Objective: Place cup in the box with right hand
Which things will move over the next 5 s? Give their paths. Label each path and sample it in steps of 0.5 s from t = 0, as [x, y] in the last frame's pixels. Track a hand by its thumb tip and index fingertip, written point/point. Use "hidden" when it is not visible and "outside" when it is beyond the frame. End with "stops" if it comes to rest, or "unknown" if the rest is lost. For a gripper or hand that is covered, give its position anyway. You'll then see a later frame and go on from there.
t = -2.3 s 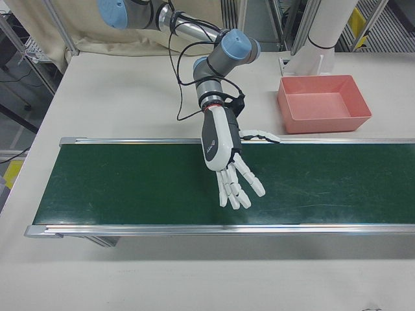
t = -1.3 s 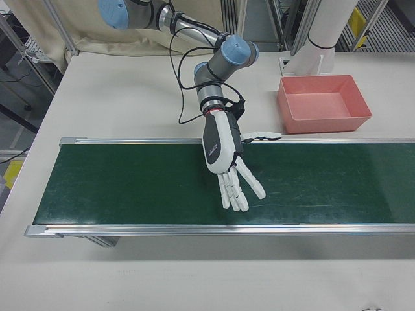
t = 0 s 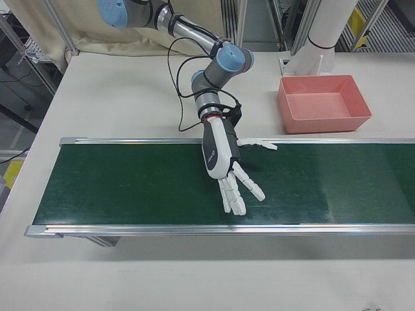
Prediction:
blue plastic cup: hidden hidden hidden hidden hidden hidden [411, 174] [395, 171] [380, 169] [363, 167] [339, 167]
white five-fingered robot hand: [276, 148]/[263, 199] [277, 146]/[262, 196] [278, 144]/[262, 193] [279, 141]/[262, 191] [276, 146]/[259, 194] [274, 148]/[255, 196] [272, 149]/[253, 198] [273, 149]/[255, 198] [275, 149]/[257, 198] [276, 149]/[258, 198] [278, 147]/[260, 197]

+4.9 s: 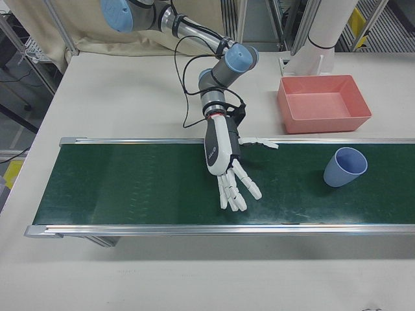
blue plastic cup: [346, 167] [320, 167] [299, 165] [280, 164] [263, 161] [271, 146] [303, 105] [339, 64] [347, 57] [342, 74] [335, 95]
white five-fingered robot hand: [278, 147]/[259, 198] [280, 147]/[264, 197] [279, 147]/[266, 194] [275, 147]/[268, 191] [272, 147]/[270, 187] [278, 131]/[280, 173] [304, 92]/[317, 133] [335, 55]/[356, 88] [346, 48]/[362, 75] [346, 38]/[363, 77] [345, 27]/[364, 81]

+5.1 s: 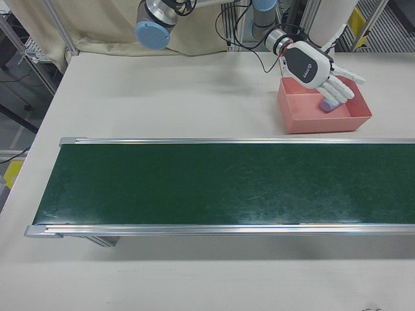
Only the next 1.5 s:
white five-fingered robot hand: [345, 25]/[364, 82] [309, 30]/[324, 98] [257, 41]/[261, 119] [175, 62]/[158, 149]

